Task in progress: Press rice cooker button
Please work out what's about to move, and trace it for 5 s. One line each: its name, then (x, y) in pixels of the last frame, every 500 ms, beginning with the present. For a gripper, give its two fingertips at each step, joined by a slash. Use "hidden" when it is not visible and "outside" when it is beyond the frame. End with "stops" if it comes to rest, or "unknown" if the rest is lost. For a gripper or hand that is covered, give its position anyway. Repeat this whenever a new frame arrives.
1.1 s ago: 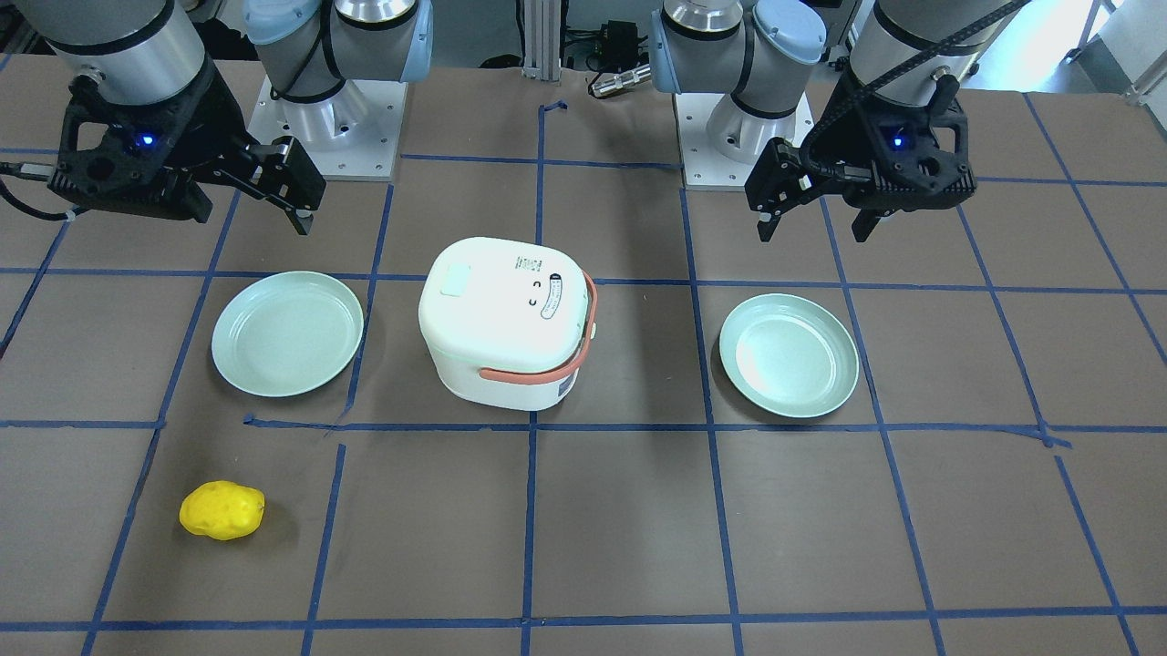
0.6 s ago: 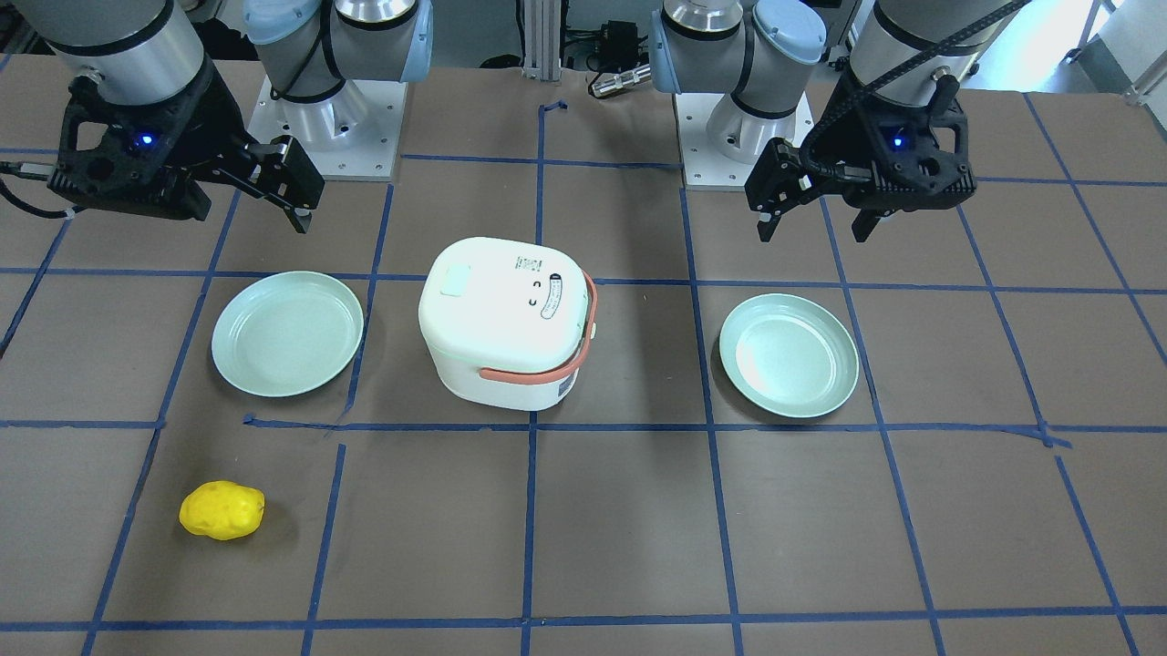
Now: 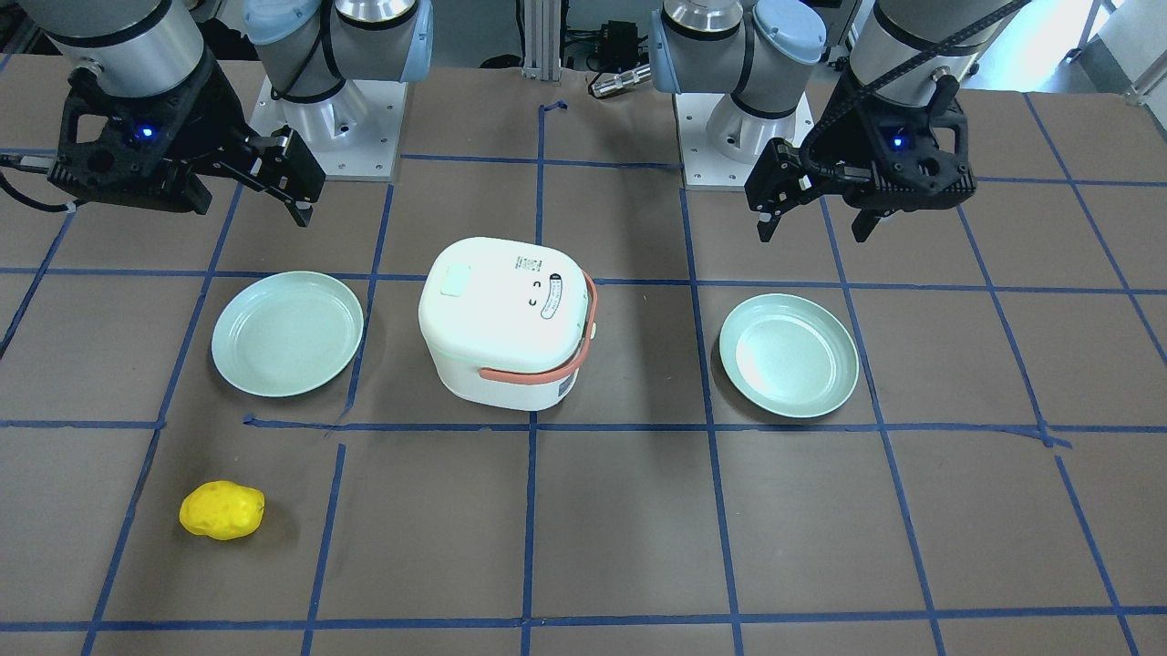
robot's right gripper: (302, 220)/(210, 207) (301, 220)/(209, 207) (303, 222)/(212, 209) (302, 225)/(272, 221) (348, 237)/(348, 237) (410, 266)/(410, 266) (437, 277)/(437, 277) (448, 278)/(448, 278) stops

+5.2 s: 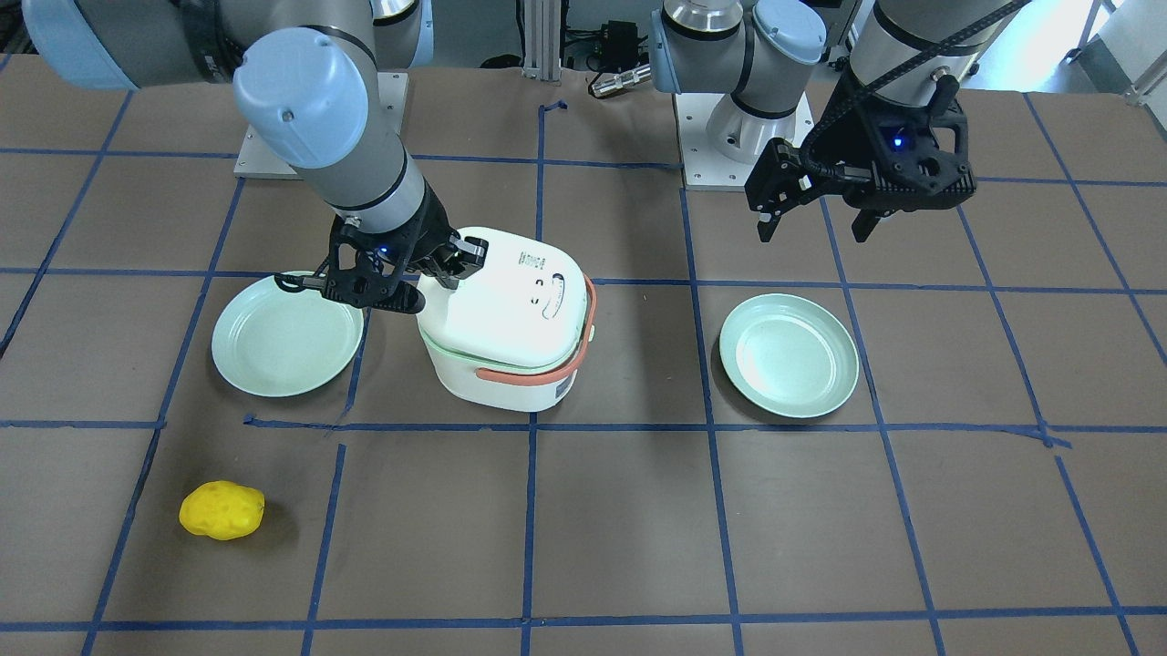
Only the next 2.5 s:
white rice cooker lid: (503, 293) (538, 278) (571, 264) stops
robot's right gripper: (449, 282)/(448, 282) (414, 271)/(367, 261) (338, 245)/(244, 230) (243, 230)/(145, 217) (259, 226)/(162, 211) (273, 228)/(177, 214)

